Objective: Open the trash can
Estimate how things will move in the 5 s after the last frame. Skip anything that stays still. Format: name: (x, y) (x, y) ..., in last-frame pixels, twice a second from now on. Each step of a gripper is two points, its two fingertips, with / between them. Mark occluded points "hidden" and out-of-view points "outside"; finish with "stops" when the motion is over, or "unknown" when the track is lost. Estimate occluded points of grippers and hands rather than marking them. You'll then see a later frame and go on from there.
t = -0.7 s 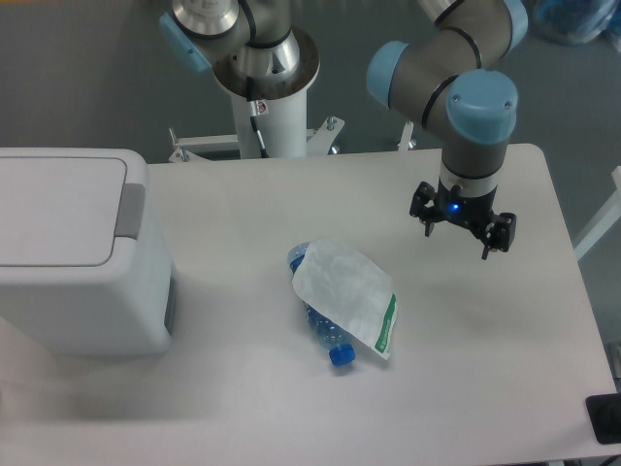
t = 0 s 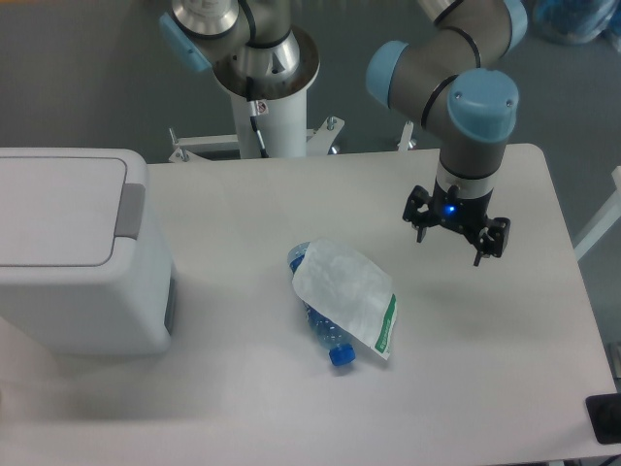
gripper: (479, 258)/(426, 237) (450, 273)/(394, 257) (389, 285)/(329, 272) (323, 251)/(256, 235) (257, 241)/(188, 220) (225, 220)/(155, 196) (205, 223)/(136, 198) (205, 234)/(138, 210) (206, 237)/(139, 212) (221, 239)/(152, 215) (351, 277)/(283, 267)

